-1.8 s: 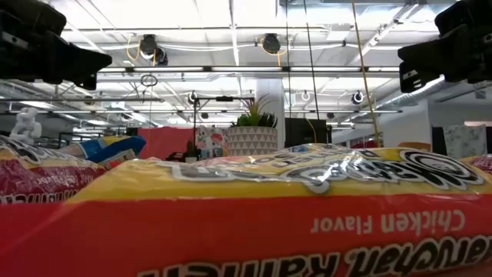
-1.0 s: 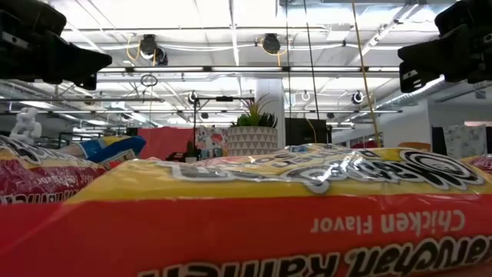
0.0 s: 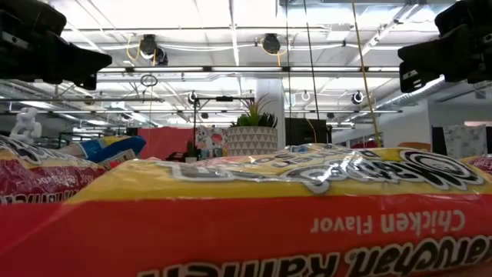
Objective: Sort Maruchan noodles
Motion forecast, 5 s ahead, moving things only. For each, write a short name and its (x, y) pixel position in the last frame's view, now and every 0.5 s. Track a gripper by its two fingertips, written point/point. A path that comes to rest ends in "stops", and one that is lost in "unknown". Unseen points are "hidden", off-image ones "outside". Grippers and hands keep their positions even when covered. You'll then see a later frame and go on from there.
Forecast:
robot's left gripper: (111, 62)/(109, 62) (111, 62)/(110, 62) (111, 62)/(110, 62) (111, 62)/(109, 62) (111, 62)/(109, 62) (111, 62)/(109, 62) (111, 62)/(110, 62) (112, 56)/(110, 55) (112, 48)/(110, 46) stops
robot's right gripper: (403, 60)/(403, 60) (403, 60)/(403, 60) (403, 60)/(403, 60) (403, 60)/(403, 60) (403, 60)/(403, 60) (403, 60)/(403, 60) (403, 60)/(403, 60) (401, 57)/(401, 57) (399, 21)/(399, 21) outside outside

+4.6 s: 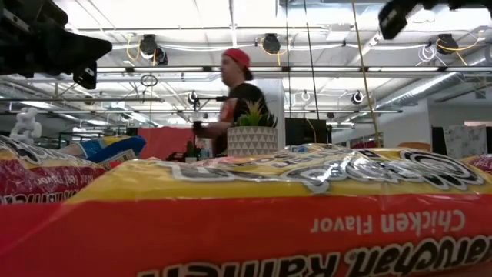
robot's left gripper: (111, 46)/(110, 45) (111, 46)/(110, 44) (111, 45)/(110, 44) (111, 45)/(110, 44) (111, 45)/(110, 44) (111, 45)/(110, 44) (112, 46)/(110, 44) (112, 45)/(110, 44) (116, 46)/(115, 45) (121, 52)/(121, 51) (123, 45)/(123, 43)
robot's right gripper: outside (353, 3)/(352, 5) (355, 51)/(353, 59) (361, 113)/(360, 119) (376, 127)/(373, 130) (404, 151)/(399, 152) (423, 171)/(414, 170) (416, 182)/(409, 180) (407, 184)/(404, 183) (382, 157)/(382, 157) (341, 112)/(341, 111)

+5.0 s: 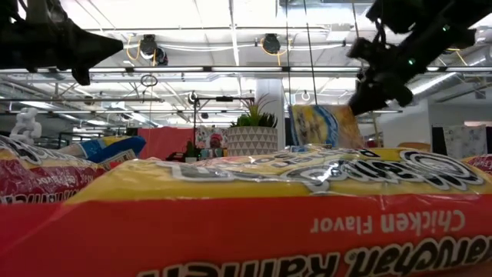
blue and yellow soy sauce ramen packet: (324, 134) (304, 85) (296, 42) (296, 24) (298, 23) (298, 22) (300, 20) (304, 19) (300, 35) (290, 65) (285, 86)
robot's left gripper: (123, 45)/(123, 43) (135, 41)/(129, 27) (175, 14)/outside (232, 1)/outside (263, 20)/outside (284, 38)/(307, 7) (290, 31)/(305, 6) (297, 21)/(302, 12) (296, 41)/(301, 37) (288, 73)/(292, 72) (281, 91)/(283, 94)
robot's right gripper: (341, 112)/(341, 111) (319, 68)/(319, 68) (314, 15)/(314, 15) outside outside outside outside outside outside outside/(312, 7) (287, 42)/(288, 44)

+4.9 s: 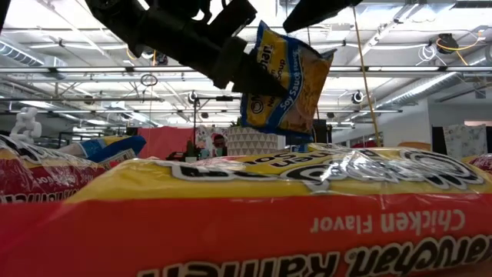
blue and yellow soy sauce ramen packet: (285, 85) (282, 92) (282, 98) (282, 95) (281, 92) (298, 82) (322, 78) (349, 79) (424, 40) hidden hidden
robot's left gripper: (282, 91)/(284, 92) (280, 94)/(282, 97) (281, 93)/(282, 96) (280, 93)/(282, 96) (281, 82)/(287, 86) (278, 60)/(291, 59) (256, 54)/(266, 51) (249, 65)/(257, 65) (244, 72)/(252, 70) stops
robot's right gripper: (286, 30)/(288, 34) (289, 79)/(289, 77) (294, 95)/(293, 93) (291, 92)/(289, 91) (291, 87)/(290, 86) (307, 73)/(306, 74) (329, 69)/(328, 70) (352, 75)/(351, 75) (429, 25)/(425, 35) outside outside

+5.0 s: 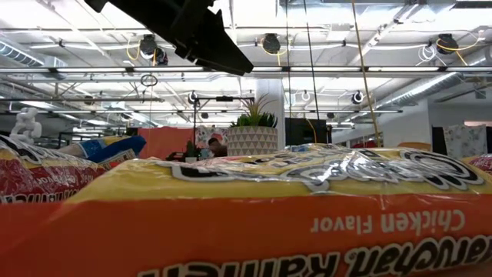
robot's left gripper: (244, 72)/(251, 70) (249, 64)/(257, 60) (250, 63)/(259, 57) (247, 58)/(247, 53) (232, 72)/(225, 69) (232, 73)/(225, 70) stops
robot's right gripper: outside outside outside outside outside (382, 87)/(377, 90) (384, 122)/(377, 125) (383, 135)/(373, 137) (376, 151)/(366, 153) (362, 179)/(353, 181) (360, 179)/(354, 180)

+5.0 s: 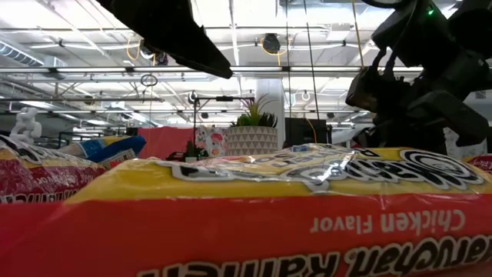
blue and yellow soy sauce ramen packet: (314, 156) (314, 153) (310, 134) (312, 129) (307, 126) (302, 123) (304, 123) (306, 123) (309, 121) (300, 121) (269, 135)
robot's left gripper: (232, 75)/(229, 70) (234, 87)/(232, 84) (245, 80)/(246, 75) (267, 77)/(263, 66) (265, 89)/(261, 73) (262, 95)/(258, 82) (267, 129)/(262, 124) (280, 129)/(271, 121) (279, 125)/(274, 122) (281, 110)/(279, 107) (276, 85)/(276, 84)
robot's right gripper: (360, 179)/(354, 180) (353, 171)/(352, 171) (334, 113)/(334, 113) (332, 109)/(331, 109) (320, 96)/(320, 96) (307, 89)/(307, 89) (308, 91)/(308, 91) (308, 91)/(308, 91) (307, 92)/(306, 92) (318, 76)/(319, 77) (328, 39)/(330, 51)

